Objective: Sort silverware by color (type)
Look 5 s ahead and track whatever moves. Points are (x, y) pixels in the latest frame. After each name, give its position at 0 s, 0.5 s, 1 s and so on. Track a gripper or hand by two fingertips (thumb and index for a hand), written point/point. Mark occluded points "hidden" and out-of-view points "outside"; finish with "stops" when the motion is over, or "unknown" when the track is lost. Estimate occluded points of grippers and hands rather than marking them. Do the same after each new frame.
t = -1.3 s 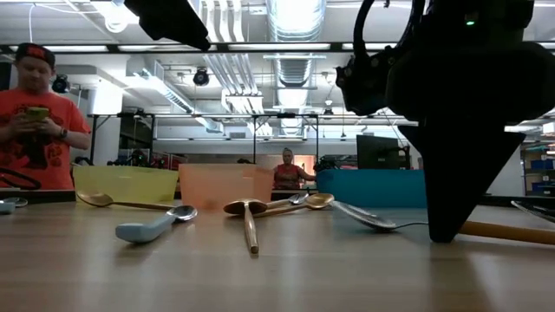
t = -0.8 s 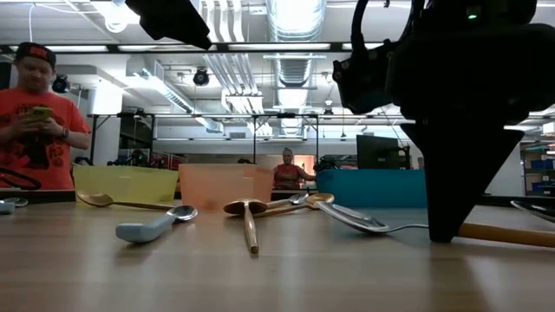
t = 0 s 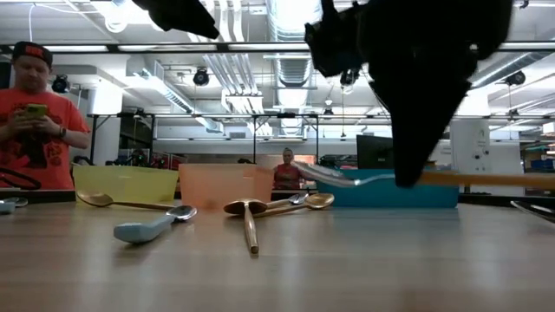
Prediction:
wooden-handled silver spoon: (425, 178) (397, 161) (369, 144) (342, 127) (356, 153) hidden hidden hidden hidden hidden hidden
robot's left gripper: (215, 35)/(211, 27) (207, 46)/(200, 40) (204, 40)/(199, 34) (199, 22)/(197, 21) (186, 10)/(185, 8) stops
robot's right gripper: (403, 176)/(403, 176) (380, 130)/(379, 130) (344, 112)/(343, 112) (339, 131)/(338, 131) (355, 156)/(355, 156) (364, 175)/(363, 175) (367, 183)/(366, 183) (362, 185)/(361, 185) (361, 189)/(361, 188) (364, 198)/(363, 198) (365, 199)/(365, 199)

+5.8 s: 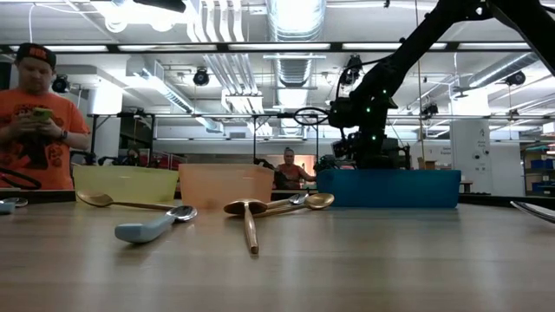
robot's left gripper: (184, 11)/(183, 10) (184, 11)/(183, 10) (183, 12)/(183, 11) (183, 12)/(183, 12) (183, 12)/(183, 12) (183, 12)/(183, 12) (183, 12)/(183, 12) (183, 12)/(183, 12) (183, 13)/(183, 11) (189, 25)/(191, 23) (190, 37)/(189, 31)
robot's right gripper: (363, 195)/(363, 195) (363, 195)/(362, 193) (364, 184)/(364, 184) (369, 195)/(368, 195) (372, 201)/(371, 201) (374, 200)/(374, 200) (380, 199)/(378, 198) (380, 188)/(379, 188) (356, 150)/(357, 150) (308, 120)/(308, 120) (265, 67)/(266, 68)

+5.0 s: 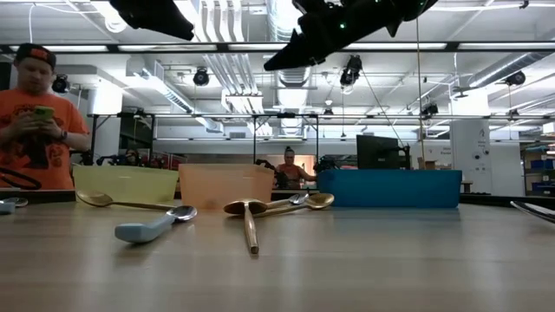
silver spoon with gray-blue handle: hidden hidden hidden hidden hidden hidden hidden hidden (10, 195) (83, 131) (155, 67)
hand on the left: (33, 113)/(44, 119) (32, 113)/(43, 119) (31, 113)/(42, 119) (30, 113)/(42, 119) (31, 114)/(43, 120) (34, 114)/(45, 120) (45, 114)/(55, 120) (83, 117)/(93, 122) (109, 124)/(120, 128) (128, 93)/(135, 92) (147, 62)/(151, 57)
hand on the right: (52, 119)/(37, 123) (51, 119)/(36, 123) (50, 119)/(35, 123) (49, 119)/(35, 123) (50, 120)/(36, 124) (54, 120)/(39, 125) (62, 120)/(49, 125) (99, 124)/(88, 127) (123, 133)/(114, 134) (154, 132)/(143, 134) (184, 131)/(172, 133)
robot's left gripper: (190, 37)/(189, 31) (108, 68)/(105, 44) (10, 113)/outside outside outside outside outside outside outside (85, 80)/(85, 79) (179, 48)/(179, 48)
robot's right gripper: (265, 67)/(266, 68) (269, 70)/(269, 70) (299, 45)/(299, 44) (302, 42)/(303, 42) (303, 47)/(304, 47) (304, 48)/(304, 48) (304, 48)/(304, 48) (302, 42)/(303, 43) (304, 49)/(305, 50) (305, 53)/(306, 54) (307, 59)/(308, 62)

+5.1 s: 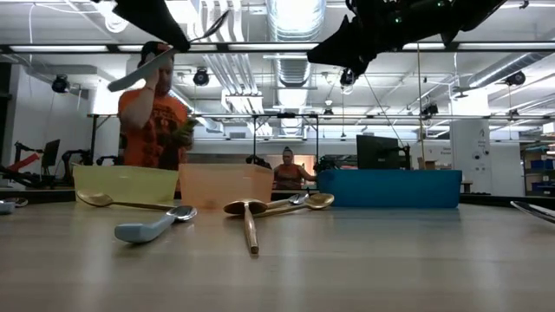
silver spoon with gray-blue handle: (169, 54) (193, 59) (213, 64) (215, 69) (218, 74) (220, 76) (223, 76) (225, 76) (225, 75) (228, 76) (254, 90)
hand on the left: (151, 56)/(154, 49) (176, 69)/(180, 61) (197, 80)/(202, 71) (202, 78)/(208, 70) (207, 77)/(214, 69) (212, 89)/(219, 85) (216, 103)/(225, 104) (221, 118)/(230, 123) (222, 120)/(232, 126) stops
hand on the right: (190, 131)/(178, 133) (212, 127)/(199, 131) (230, 125)/(217, 130) (234, 126)/(219, 131) (237, 127)/(222, 132) stops
robot's left gripper: (187, 46)/(187, 46) (216, 50)/(216, 50) (223, 63)/(223, 63) (241, 51)/(241, 51) (225, 65)/(225, 65) (224, 70)/(224, 70) (224, 71)/(224, 71) (233, 63)/(233, 63) (234, 60)/(234, 60) (234, 58)/(236, 58) (219, 51)/(221, 50)
robot's right gripper: (307, 57)/(307, 59) (305, 46)/(305, 49) (305, 50)/(306, 52) (305, 57)/(306, 59) (268, 55)/(271, 58) (254, 47)/(256, 50) (239, 41)/(250, 50) (238, 41)/(247, 48) (242, 45)/(245, 47) (244, 50)/(244, 50) (264, 67)/(264, 67)

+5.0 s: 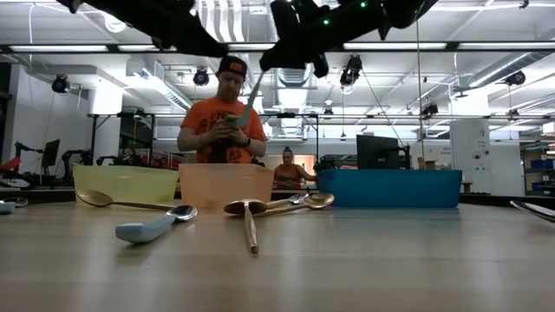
silver spoon with gray-blue handle: (255, 90) (247, 89) (220, 85) (207, 78) (201, 78) (196, 76) (198, 74) (210, 76) (215, 79) (213, 81) (219, 90)
robot's left gripper: (220, 53)/(224, 53) (202, 35)/(195, 26) (199, 82)/(196, 70) (207, 89)/(204, 76) (209, 91)/(209, 90) (205, 94)/(205, 93) (206, 89)/(206, 89) (225, 87)/(226, 86) (221, 89)/(222, 88) (219, 90)/(220, 90) (214, 93)/(220, 93)
robot's right gripper: (262, 66)/(262, 66) (248, 60)/(248, 60) (223, 53)/(223, 53) (203, 39)/(203, 39) (203, 40)/(203, 40) (215, 51)/(226, 58) (203, 52)/(214, 60) (202, 54)/(213, 61) (206, 58)/(217, 65) (211, 61)/(212, 62) (218, 70)/(218, 70)

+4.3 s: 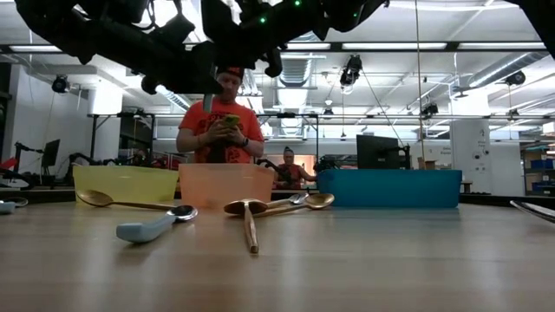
silver spoon with gray-blue handle: (211, 78) (217, 87) (223, 96) (230, 106) (232, 129) (235, 152) hidden hidden hidden hidden hidden
robot's left gripper: (219, 90)/(220, 90) (218, 91)/(220, 91) (199, 73)/(207, 74) (177, 38)/(184, 39) (167, 34)/(175, 34) (163, 32)/(170, 30) (163, 33)/(170, 32) (162, 33)/(169, 32) (162, 34)/(169, 34) (172, 33)/(176, 31) (162, 65)/(165, 61)
robot's right gripper: (210, 61)/(213, 62) (212, 63)/(212, 63) (233, 75)/(233, 75) (227, 101)/(227, 101) (230, 137)/(231, 137) (239, 153)/(239, 153) (239, 161)/(240, 161) (235, 178)/(236, 178) (233, 169)/(234, 170) (235, 137)/(236, 137) (234, 101)/(234, 101)

